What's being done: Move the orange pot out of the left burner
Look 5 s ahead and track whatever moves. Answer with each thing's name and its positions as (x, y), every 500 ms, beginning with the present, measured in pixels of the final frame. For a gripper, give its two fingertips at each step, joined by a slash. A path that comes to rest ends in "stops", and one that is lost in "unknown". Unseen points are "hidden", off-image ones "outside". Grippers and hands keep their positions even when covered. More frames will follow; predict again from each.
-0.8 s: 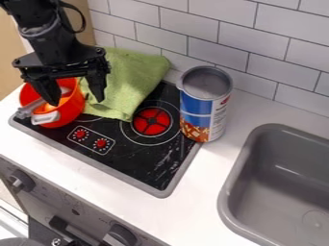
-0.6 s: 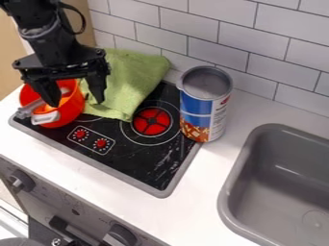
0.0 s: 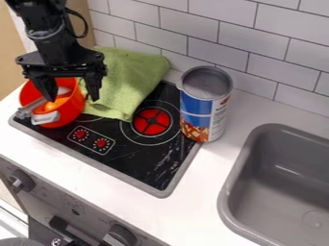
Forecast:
orange pot: (52, 99) (52, 99) (52, 99) (53, 99) (54, 100) (56, 101) (53, 102) (45, 101) (40, 98) (28, 91) (19, 89)
black robot gripper: (52, 102)/(95, 101) (57, 98)/(98, 98) (66, 95)/(105, 99) (67, 100)/(111, 106) (69, 103)/(107, 110) (73, 104)/(91, 110) (71, 106)/(86, 113) (64, 103)/(79, 112) (59, 99)/(75, 108) (48, 94)/(64, 105) (38, 93)/(54, 105)

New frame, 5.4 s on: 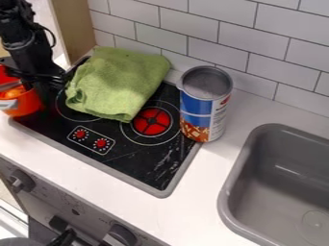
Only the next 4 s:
black robot gripper: (32, 94)/(46, 105) (26, 91)/(40, 102) (28, 94)/(42, 105) (27, 95)/(41, 106) (23, 94)/(38, 106) (22, 96)/(41, 110) (14, 95)/(49, 112) (16, 93)/(53, 100) (15, 80)/(47, 82)

